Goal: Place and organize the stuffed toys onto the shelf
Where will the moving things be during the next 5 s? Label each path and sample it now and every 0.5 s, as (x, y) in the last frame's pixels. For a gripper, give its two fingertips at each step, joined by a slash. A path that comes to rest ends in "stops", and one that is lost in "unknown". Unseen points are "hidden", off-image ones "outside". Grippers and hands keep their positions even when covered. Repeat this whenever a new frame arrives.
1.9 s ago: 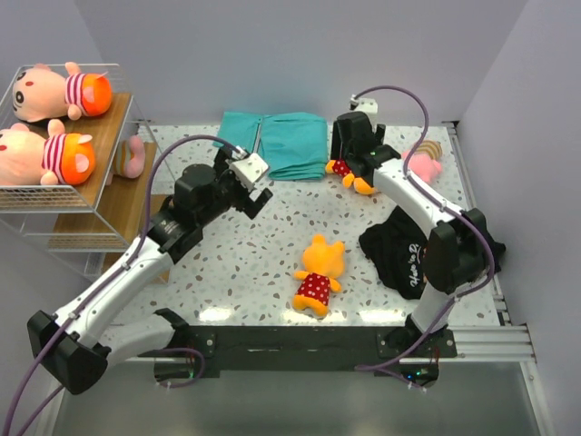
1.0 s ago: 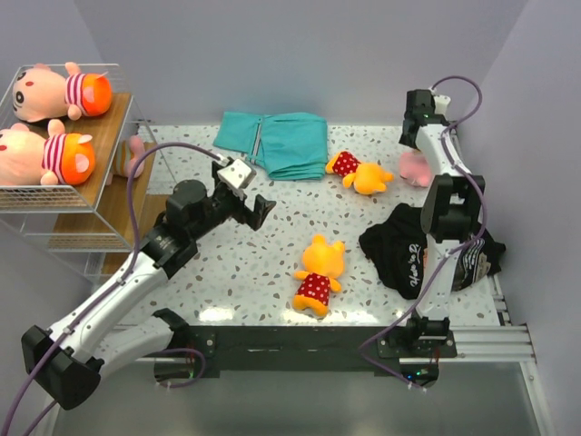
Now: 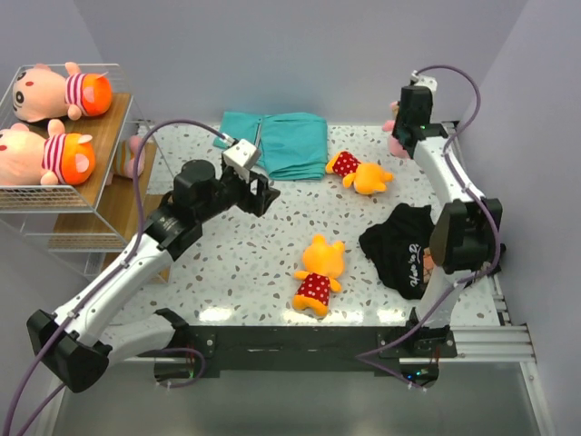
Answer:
pink plush with striped shirt: (402, 133) (320, 163) (308, 176) (306, 179) (307, 178) (298, 177) (268, 170) (235, 169) (230, 176) (232, 187) hidden
robot's left gripper: (259, 176)/(279, 191) (269, 153)/(287, 165) (283, 141)/(299, 149) (273, 141)/(293, 148) (287, 151)/(297, 155) (296, 151)/(296, 151) (270, 149)/(270, 149) (240, 145)/(240, 145) (233, 154)/(233, 154) (239, 166)/(239, 166) (244, 168)/(244, 168)
robot's right gripper: (405, 129)/(407, 129) (328, 165)/(329, 164) (313, 178)/(314, 177) (311, 181)/(312, 180) (311, 182)/(311, 180) (303, 190)/(310, 174) (305, 165)/(326, 148) (310, 158)/(335, 155) (293, 162)/(313, 159) (257, 163)/(266, 170) (240, 178)/(241, 179)

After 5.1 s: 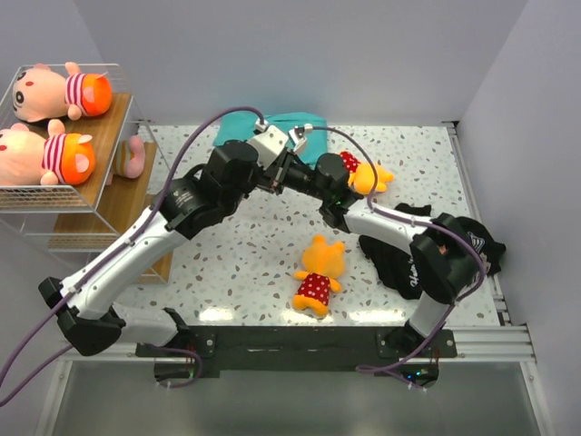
pink plush with striped shirt: hidden (205, 190) (167, 198) (153, 206) (146, 206) (141, 215) (138, 215) (130, 214) (125, 213) hidden (97, 210)
robot's left gripper: (244, 165)/(245, 166) (241, 127)/(278, 154) (218, 116)/(258, 145) (203, 117)/(244, 146) (201, 116)/(243, 146) (200, 117)/(242, 147) (196, 120)/(238, 149) (200, 123)/(242, 150) stops
robot's right gripper: (238, 175)/(238, 176) (211, 182)/(211, 182) (173, 192)/(173, 193) (164, 195)/(164, 195) (153, 191)/(153, 191) (162, 217)/(161, 220) (158, 220)/(156, 223) (151, 219)/(150, 221) (144, 219)/(144, 221) (134, 224)/(134, 225) (134, 219)/(135, 222)

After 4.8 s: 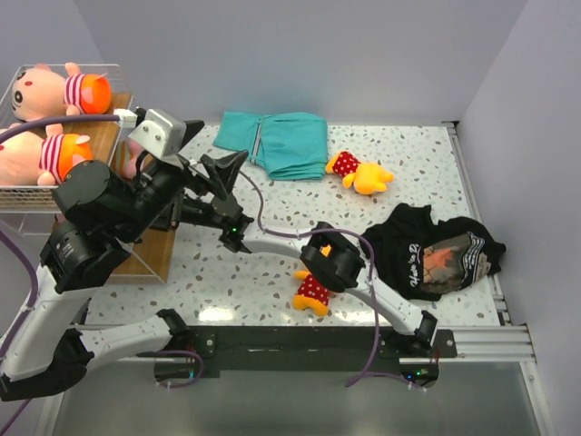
yellow bear in red dotted dress: (319, 275) (319, 275) (319, 275) (319, 275) (319, 275) (319, 275) (319, 275) (319, 275) (319, 275) (319, 275) (307, 256)
robot's left gripper: (205, 122)/(247, 149) (200, 123)/(244, 149) (213, 142)/(215, 143) (199, 181)/(199, 181) (168, 203)/(168, 203) (135, 192)/(135, 192) (172, 163)/(172, 163) (221, 146)/(253, 169) (226, 158)/(257, 182) (224, 159)/(256, 183) (214, 157)/(248, 179)
robot's right gripper: (130, 221)/(130, 223) (146, 217)/(148, 221) (179, 220)/(179, 221) (247, 195)/(248, 195) (253, 196)/(253, 196) (255, 199)/(255, 199) (262, 197)/(264, 197) (297, 168)/(324, 167) (326, 188)/(346, 184) (320, 242)/(340, 238) (314, 244)/(314, 244)

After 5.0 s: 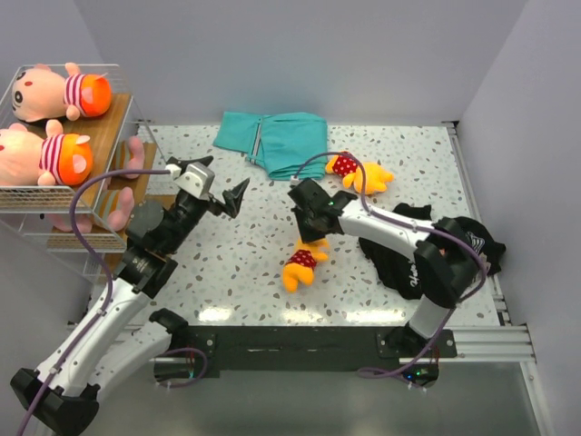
yellow bear in red dotted dress: (306, 254) (283, 238) (267, 236) (261, 235) (261, 235) (261, 235) (274, 197) (270, 173) (266, 170) (257, 167) (234, 171)
robot's left gripper: (213, 157)/(248, 179) (211, 157)/(246, 178) (212, 157)/(246, 178) (212, 157)/(246, 178) (209, 157)/(244, 177) (209, 157)/(244, 177) (222, 158)/(253, 178) (244, 158)/(267, 176) (255, 163)/(272, 176) (265, 164)/(265, 164) (238, 168)/(239, 168)
robot's right gripper: (306, 238)/(306, 238) (273, 219)/(273, 219) (261, 216)/(262, 215) (264, 211)/(276, 199) (266, 266)/(268, 242) (266, 251)/(266, 248) (270, 205)/(270, 204) (278, 172)/(279, 172) (280, 172)/(280, 172) (276, 173)/(280, 173) (287, 185)/(309, 180)

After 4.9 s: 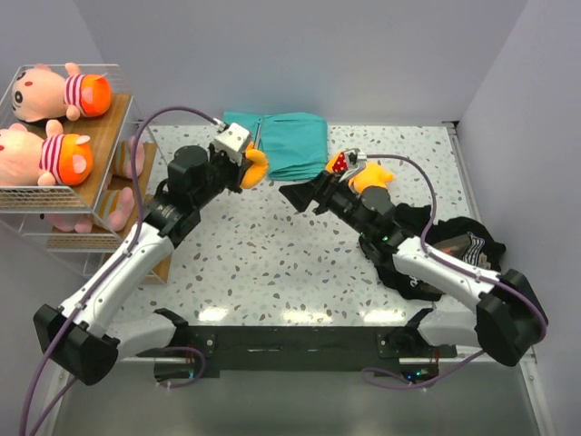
yellow bear in red dotted dress: (247, 167) (194, 182) (176, 197) (165, 202) (158, 202) (151, 201) (148, 199) stops
robot's left gripper: (250, 161)/(250, 161) (217, 184)/(217, 184) (200, 202)/(200, 202) (185, 199)/(185, 199) (172, 201)/(172, 201) (174, 199)/(174, 199) (172, 194)/(177, 198) (170, 186)/(179, 194) (181, 186)/(186, 191) (187, 202)/(187, 202) (180, 214)/(180, 214)
robot's right gripper: (281, 187)/(299, 184) (292, 192)/(317, 188) (293, 192)/(318, 187) (295, 191)/(320, 185) (299, 188)/(323, 181) (301, 187)/(326, 180) (303, 186)/(328, 179) (301, 187)/(327, 180) (297, 192)/(323, 186) stops

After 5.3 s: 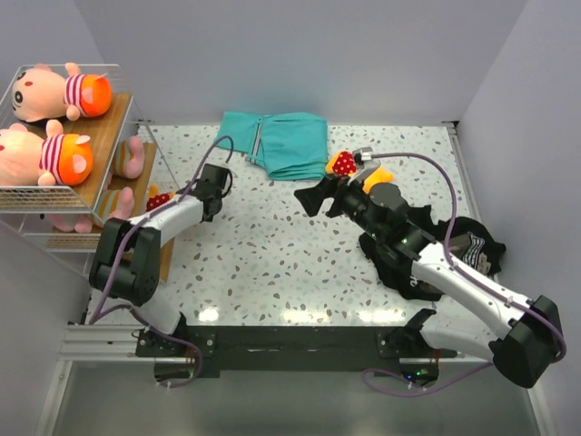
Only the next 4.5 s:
yellow bear in red dotted dress: (360, 173) (360, 173) (360, 173) (363, 174) (363, 174) (363, 175) (361, 175) (303, 184) (301, 178) (295, 177)
robot's left gripper: (188, 206)/(190, 208) (221, 160)/(249, 179) (232, 168)/(260, 181) (233, 169)/(257, 177) (236, 163)/(259, 171) (236, 167)/(258, 175) (244, 166)/(264, 173) (263, 154)/(278, 159) (276, 154)/(286, 157) (286, 156)/(286, 156)
robot's right gripper: (296, 191)/(322, 185) (320, 155)/(350, 156) (332, 160)/(352, 157) (353, 164)/(354, 164) (354, 142)/(367, 141) (358, 163)/(369, 161) (360, 164)/(361, 164) (303, 174)/(304, 174) (301, 169)/(301, 169) (298, 173)/(302, 170)

